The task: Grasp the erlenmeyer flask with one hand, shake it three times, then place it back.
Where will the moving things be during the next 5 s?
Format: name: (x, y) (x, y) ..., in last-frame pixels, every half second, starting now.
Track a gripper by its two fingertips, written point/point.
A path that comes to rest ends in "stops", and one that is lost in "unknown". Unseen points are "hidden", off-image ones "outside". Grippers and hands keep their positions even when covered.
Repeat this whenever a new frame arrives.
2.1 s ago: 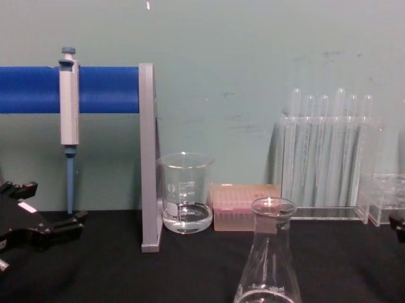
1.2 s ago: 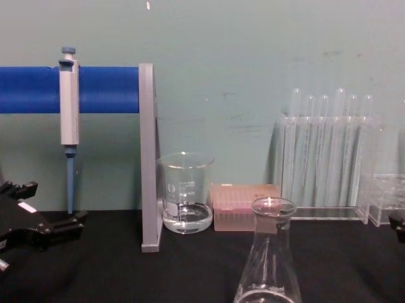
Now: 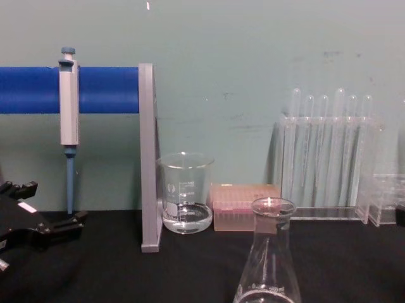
robot's right gripper: (401, 213)/outside (366, 229)/(393, 195) (329, 246)/(352, 211) (290, 254)/(311, 220) (265, 248)/(288, 218) (255, 244)/(279, 216) (251, 244)/(275, 215) (249, 245)/(274, 214) (250, 244)/(274, 214) (250, 243)/(273, 215) (255, 236)/(267, 221)

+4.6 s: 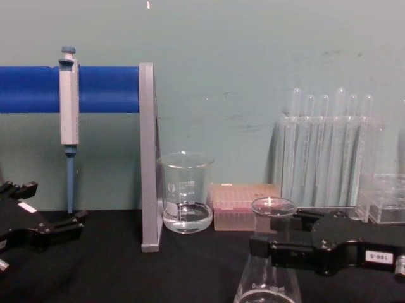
glass erlenmeyer flask: (270, 275) (274, 268) (279, 262) (299, 233) (344, 171) (361, 157) (332, 158) (278, 162) (231, 173) (286, 165) (359, 156)
robot's right gripper: (251, 241)/(271, 216) (256, 235)/(267, 221) (256, 235)/(267, 221) (286, 184)/(301, 176) (336, 118)/(357, 113) (355, 110)/(379, 106) (343, 113)/(366, 107) (268, 115)/(287, 107) (209, 124)/(227, 113) (238, 115)/(257, 106) (363, 110)/(385, 105)

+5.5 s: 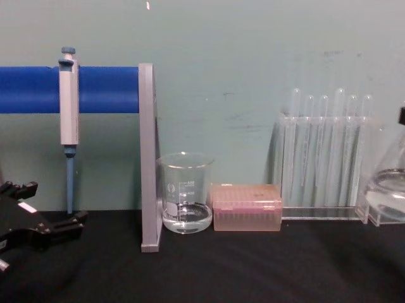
glass erlenmeyer flask: (404, 158) (320, 157) (275, 158) (245, 159) (349, 143) (398, 141) (354, 154) (289, 169) (274, 177) (270, 184) (273, 211)
robot's right gripper: outside (315, 110)/(336, 104) (228, 110)/(248, 103) (233, 109)/(252, 102) (332, 95)/(353, 90) outside (378, 98)/(401, 93) (275, 119)/(294, 113) (263, 130)/(281, 124) (260, 134)/(278, 127) (261, 154)/(278, 147)

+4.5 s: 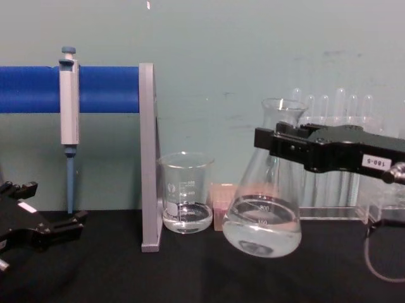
glass erlenmeyer flask: (270, 184) (273, 211) (275, 238) (276, 257) (275, 267) (274, 272) stops
robot's right gripper: (260, 134)/(278, 127) (261, 154)/(278, 147) (262, 191)/(278, 181) (262, 211)/(277, 201) (261, 222)/(275, 211) (258, 231)/(273, 219) (258, 233)/(273, 222) (257, 234)/(272, 222) (258, 235)/(272, 223) (251, 243)/(278, 221) (249, 244)/(281, 218)

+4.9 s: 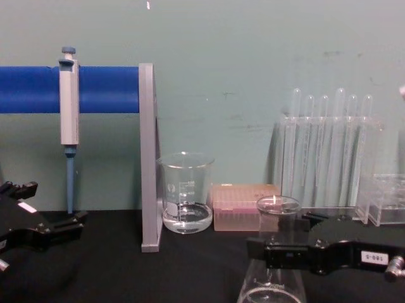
robot's right gripper: (249, 244)/(281, 218) (249, 243)/(281, 218) (252, 249)/(282, 222) (280, 260)/(308, 231) (331, 235)/(360, 211) (346, 176)/(389, 157) (353, 204)/(401, 189) (357, 235)/(404, 221) stops

